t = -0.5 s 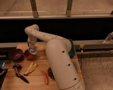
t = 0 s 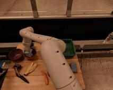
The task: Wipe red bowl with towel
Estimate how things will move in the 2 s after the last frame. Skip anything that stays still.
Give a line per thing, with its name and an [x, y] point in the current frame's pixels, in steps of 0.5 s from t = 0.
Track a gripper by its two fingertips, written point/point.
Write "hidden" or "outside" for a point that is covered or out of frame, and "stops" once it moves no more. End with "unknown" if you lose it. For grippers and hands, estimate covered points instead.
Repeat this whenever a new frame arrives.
grey towel: [29, 53] [29, 56] [31, 54] [30, 53] [27, 54]
robot's right gripper: [26, 51]/[27, 50] [27, 55]/[27, 54] [31, 53]/[31, 52] [28, 51]/[29, 50] [25, 54]/[25, 53]

